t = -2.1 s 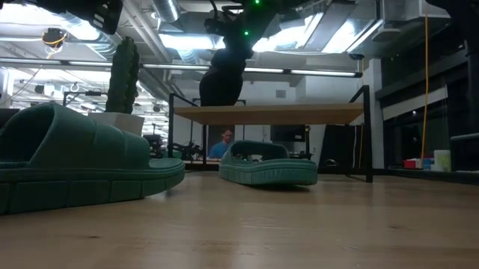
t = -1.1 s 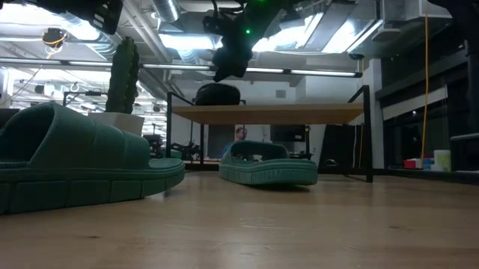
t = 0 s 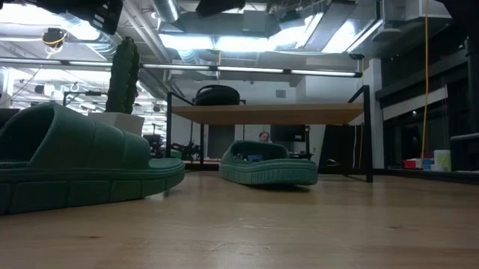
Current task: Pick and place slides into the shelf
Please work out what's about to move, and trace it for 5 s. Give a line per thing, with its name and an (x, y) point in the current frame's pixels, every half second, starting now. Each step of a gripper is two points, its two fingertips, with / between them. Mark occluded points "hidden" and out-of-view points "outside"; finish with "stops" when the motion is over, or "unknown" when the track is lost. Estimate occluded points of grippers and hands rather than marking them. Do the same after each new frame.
robot's left gripper: outside outside outside (212, 29)/(212, 29) (231, 54)/(231, 55) (218, 63)/(220, 69) (215, 85)/(216, 94) (216, 82)/(217, 91) (216, 87)/(217, 95) (213, 87)/(214, 92) (214, 89)/(214, 89)
robot's right gripper: (197, 18)/(200, 21) (201, 21)/(204, 24) (264, 8)/(263, 14) (297, 25)/(295, 31) (297, 36)/(296, 41) (297, 39)/(296, 45) (297, 39)/(296, 45) (298, 45)/(297, 51) (294, 57)/(293, 62) stops

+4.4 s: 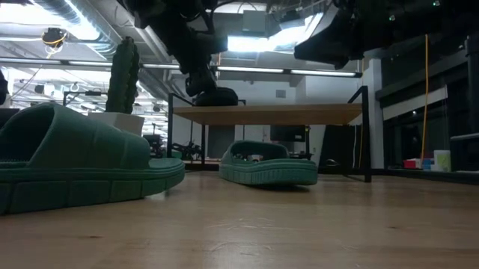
black slide sandal: (216, 99) (217, 95) (218, 92) (217, 90) (208, 93) (204, 96) (202, 96) (201, 94) (199, 94) stops
robot's left gripper: (214, 87)/(215, 93) (214, 89)/(214, 89) (222, 81)/(222, 81) (214, 78)/(214, 78) (208, 80)/(208, 81) (201, 86)/(201, 86) (200, 87)/(200, 87) (200, 86)/(200, 86) (199, 79)/(199, 79) (196, 84)/(195, 85) (195, 85)/(194, 87)

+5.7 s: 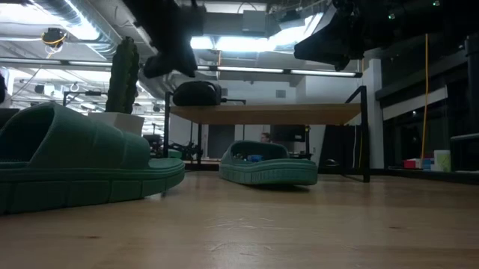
robot's left gripper: (195, 69)/(192, 75) (182, 31)/(181, 36) (142, 56)/(138, 58) (126, 49)/(122, 48) (99, 83)/(92, 84) (92, 108)/(86, 111) (80, 130)/(76, 132) (87, 135)/(84, 138) (88, 135)/(85, 139) (88, 136)/(82, 143) (90, 135)/(81, 146)
robot's right gripper: (293, 55)/(293, 60) (293, 55)/(293, 60) (293, 56)/(293, 61) (294, 56)/(293, 61) (299, 44)/(297, 50) (299, 45)/(297, 52) (293, 51)/(292, 57) stops

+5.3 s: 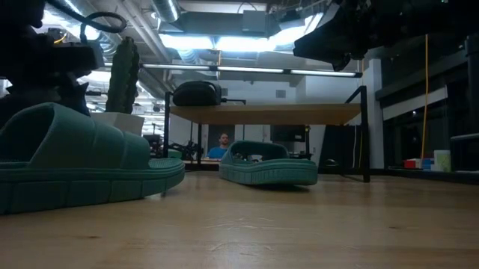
robot's left gripper: (93, 134)/(86, 145) (104, 135)/(98, 146) (108, 147)/(99, 160) (114, 144)/(108, 158) (114, 144)/(109, 156) (117, 145)/(113, 156) (116, 149)/(115, 151) (110, 154)/(110, 155) (123, 138)/(122, 139) (144, 113)/(144, 114) (146, 112)/(145, 113)

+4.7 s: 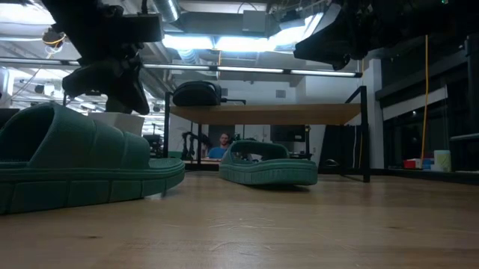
robot's left gripper: (146, 112)/(146, 113) (146, 112)/(145, 113) (148, 110)/(147, 111) (147, 114)/(146, 116) (142, 113)/(141, 124) (146, 111)/(143, 123) (155, 68)/(153, 81) (130, 79)/(126, 96) (113, 83)/(109, 101) (101, 96)/(95, 114) (106, 99)/(101, 118)

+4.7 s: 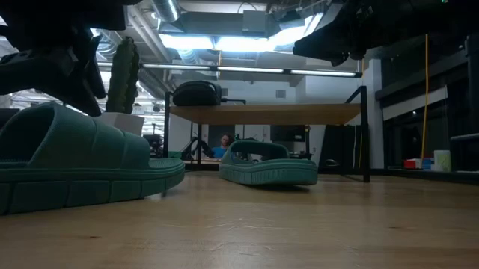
black slide sandal: hidden hidden hidden hidden hidden hidden hidden hidden (118, 80) (165, 60) (212, 41)
robot's left gripper: (102, 97)/(96, 114) (99, 107)/(93, 127) (110, 127)/(105, 147) (113, 132)/(109, 152) (123, 138)/(119, 156) (122, 139)/(120, 157) (114, 154)/(114, 155) (115, 124)/(115, 125) (114, 48)/(114, 48) outside outside

